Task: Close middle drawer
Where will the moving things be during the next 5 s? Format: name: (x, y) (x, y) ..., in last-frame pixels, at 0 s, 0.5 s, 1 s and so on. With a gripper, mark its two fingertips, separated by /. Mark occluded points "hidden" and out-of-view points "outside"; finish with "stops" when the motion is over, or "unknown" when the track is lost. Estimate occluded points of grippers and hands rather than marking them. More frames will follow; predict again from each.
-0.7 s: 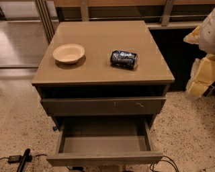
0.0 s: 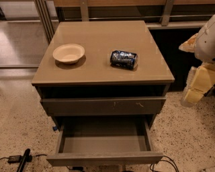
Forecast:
robot gripper: (179, 48)/(185, 104) (167, 83)/(168, 118) (161, 102)/(160, 123) (158, 112)/(158, 126) (156, 123)/(156, 128) (153, 134)/(153, 138) (149, 146)/(149, 149) (144, 151)/(144, 154) (138, 157)/(138, 160) (133, 162)/(133, 165) (127, 164)/(127, 167)

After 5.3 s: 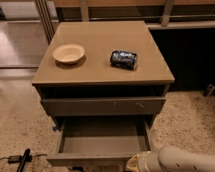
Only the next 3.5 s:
grey wooden drawer: (104, 141) (104, 141) (104, 141) (104, 135) (104, 131) (105, 128) (104, 125) (104, 122)
robot gripper: (127, 164)/(127, 167) (127, 164)/(127, 167) (127, 159)/(126, 171) (129, 150)/(126, 171) (125, 144)/(121, 160) (123, 139)/(121, 145) (124, 133)/(120, 148) (128, 127)/(122, 155)

